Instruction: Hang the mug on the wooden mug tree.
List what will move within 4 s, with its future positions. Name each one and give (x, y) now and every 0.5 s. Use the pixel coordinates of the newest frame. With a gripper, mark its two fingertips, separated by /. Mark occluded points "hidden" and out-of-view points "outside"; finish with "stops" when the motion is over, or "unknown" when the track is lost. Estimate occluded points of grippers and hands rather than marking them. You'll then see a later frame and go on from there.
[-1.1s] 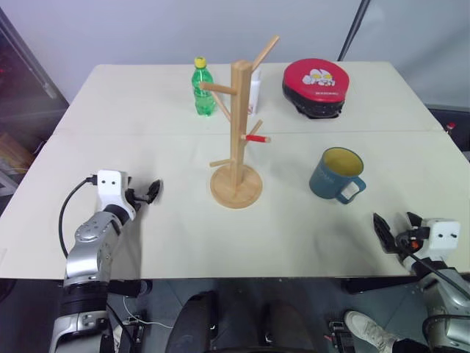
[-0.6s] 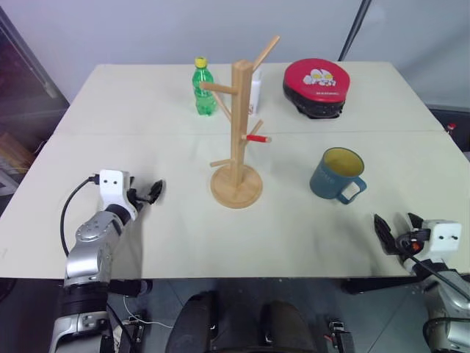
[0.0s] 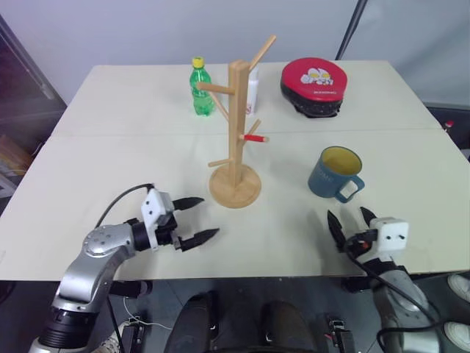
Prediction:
blue mug with yellow interior: (336, 174) (336, 174) (336, 174) (337, 175) (329, 179) (301, 176) (263, 169) (250, 165) (247, 165)
left gripper: (204, 199)/(220, 229) (221, 200)/(233, 235) (229, 200)/(241, 237) (234, 198)/(246, 236) (231, 194)/(245, 232) (218, 184)/(233, 218) (201, 168)/(217, 199) (195, 160)/(213, 190) (194, 157)/(213, 189)
right gripper: (328, 210)/(361, 207) (334, 199)/(367, 198) (341, 191)/(372, 192) (349, 187)/(367, 188) (350, 181)/(356, 180) (326, 166)/(331, 164) (289, 148)/(292, 143) (272, 140)/(275, 135) (263, 149)/(269, 131)

